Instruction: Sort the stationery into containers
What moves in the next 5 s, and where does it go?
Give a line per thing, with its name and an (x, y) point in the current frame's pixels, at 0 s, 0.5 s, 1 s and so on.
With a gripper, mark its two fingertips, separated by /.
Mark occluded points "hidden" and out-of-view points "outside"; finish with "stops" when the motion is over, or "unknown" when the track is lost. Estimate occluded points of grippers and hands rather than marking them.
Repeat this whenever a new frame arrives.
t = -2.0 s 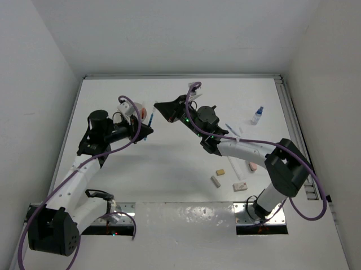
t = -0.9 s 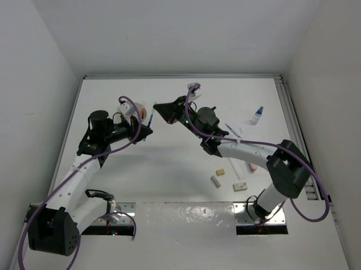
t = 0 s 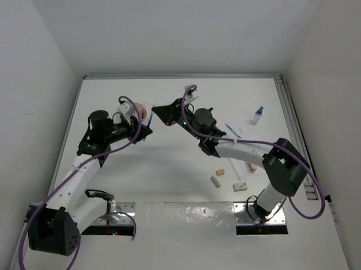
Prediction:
blue pen with clear barrel: (148, 125) (150, 124) (152, 126) (146, 107) (144, 110) (143, 118) (143, 120) (143, 121) (144, 122) (143, 119) (143, 118)
robot's left gripper: (151, 129)/(152, 130) (152, 127)/(153, 128) (153, 129)/(154, 130) (148, 108)/(149, 109) (146, 112)/(147, 113) (144, 122)/(146, 124) (145, 124)/(146, 125) (145, 124)/(147, 125) (146, 125)/(148, 126) (146, 122)/(148, 123) (146, 122)/(148, 123)
robot's right gripper: (153, 108)/(154, 107) (153, 109)/(153, 109) (156, 114)/(156, 113) (153, 150)/(153, 150) (158, 133)/(170, 125) (149, 109)/(157, 104) (144, 104)/(150, 101) (145, 104)/(145, 104) (143, 108)/(144, 107) (142, 119)/(148, 114) (141, 118)/(148, 113)

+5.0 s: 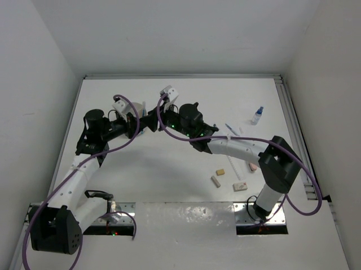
blue pen with clear barrel: (143, 118) (143, 117) (141, 110) (140, 104) (142, 108) (142, 109) stops
robot's left gripper: (146, 122)/(148, 123) (146, 121)/(147, 122) (133, 117)/(149, 126) (110, 125)/(131, 125) (102, 127)/(123, 122) (103, 127)/(124, 122) (105, 126)/(127, 122) (118, 122)/(135, 123) (121, 123)/(138, 124) stops
robot's right gripper: (141, 118)/(147, 113) (139, 114)/(141, 113) (138, 105)/(139, 105) (138, 102)/(139, 101) (141, 106)/(142, 106) (140, 112)/(145, 109) (141, 113)/(151, 109) (188, 109)/(193, 108) (220, 127)/(224, 125) (222, 132)/(227, 130) (220, 131)/(220, 131)

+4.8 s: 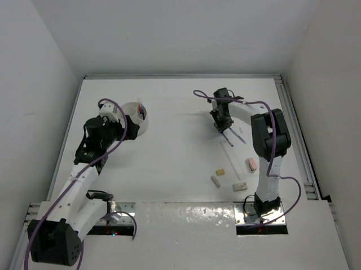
dark blue pen: (223, 134) (219, 133) (211, 117) (180, 107) (162, 106) (158, 111) (156, 113) (155, 114) (153, 111) (152, 112) (152, 114)
robot's left gripper: (122, 124)/(138, 125) (122, 124)/(138, 125) (129, 122)/(144, 125) (155, 127)/(165, 136) (155, 117)/(164, 125) (156, 117)/(163, 121) (156, 116)/(162, 121) (156, 116)/(161, 120) (160, 119)/(161, 120) (157, 117)/(158, 118) (157, 122)/(158, 123)
robot's right gripper: (220, 131)/(222, 130) (217, 128)/(217, 128) (209, 112)/(209, 112) (174, 99)/(175, 98) (160, 101)/(161, 101) (157, 107)/(158, 107) (157, 107)/(157, 107) (155, 110)/(156, 109) (155, 110)/(157, 109) (158, 114)/(167, 107) (149, 93)/(160, 87)

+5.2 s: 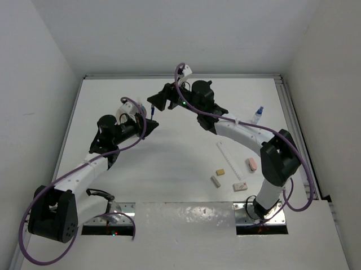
dark blue pen: (152, 115) (152, 116) (153, 116) (153, 118) (153, 119) (152, 120) (151, 120) (149, 118) (144, 112) (144, 110) (143, 109)
robot's left gripper: (157, 122)/(158, 123) (157, 121)/(158, 123) (157, 123)/(158, 124) (156, 123)/(158, 124) (156, 125)/(158, 126) (156, 126)/(157, 127) (156, 128)/(157, 129) (151, 123)/(152, 124) (148, 117)/(150, 118) stops
robot's right gripper: (148, 98)/(158, 93) (149, 98)/(150, 98) (151, 101)/(152, 101) (151, 102)/(151, 102) (151, 105)/(152, 104) (150, 106)/(151, 105) (151, 108)/(151, 107) (145, 120)/(149, 117) (146, 123)/(154, 117) (144, 112)/(151, 107) (142, 103)/(146, 100)

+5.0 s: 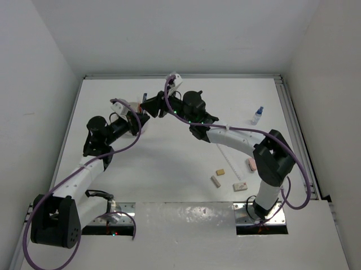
dark blue pen: (143, 109) (143, 108) (143, 105) (142, 97) (143, 99) (140, 106) (139, 109) stops
robot's left gripper: (148, 115)/(149, 116) (147, 113)/(149, 115) (136, 110)/(153, 119) (113, 126)/(133, 124) (100, 131)/(121, 124) (99, 128)/(120, 121) (98, 128)/(119, 121) (99, 126)/(120, 119) (100, 125)/(121, 119) (102, 123)/(123, 118) (110, 121)/(130, 119)
robot's right gripper: (142, 103)/(146, 100) (142, 103)/(144, 102) (143, 101)/(143, 100) (142, 87)/(142, 86) (143, 96)/(144, 95) (139, 103)/(140, 103) (138, 105)/(139, 105) (140, 108)/(143, 107) (140, 104)/(143, 102) (179, 97)/(184, 95) (225, 128)/(235, 124)

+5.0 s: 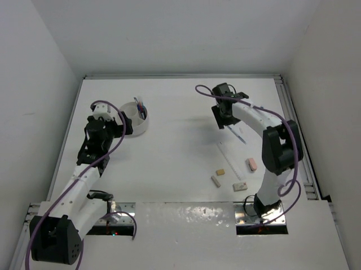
thin light blue pen: (236, 133) (236, 133) (236, 133) (230, 131) (213, 116) (177, 114) (151, 119) (145, 121) (140, 123) (136, 125) (136, 125)
robot's left gripper: (109, 121)/(130, 119) (113, 122)/(134, 121) (113, 121)/(134, 120) (113, 121)/(133, 120) (122, 121)/(141, 124) (140, 122)/(154, 129) (144, 123)/(153, 129) (147, 125)/(150, 126) (145, 125)/(147, 126) (139, 127)/(141, 127) (139, 127)/(141, 127)
robot's right gripper: (224, 127)/(233, 124) (233, 130)/(241, 127) (231, 133)/(236, 131) (231, 132)/(232, 132) (226, 118)/(227, 118) (172, 112)/(173, 112) (150, 114)/(151, 114) (146, 119)/(146, 119) (150, 121)/(160, 118) (216, 107)/(225, 105) (235, 128)/(243, 126)

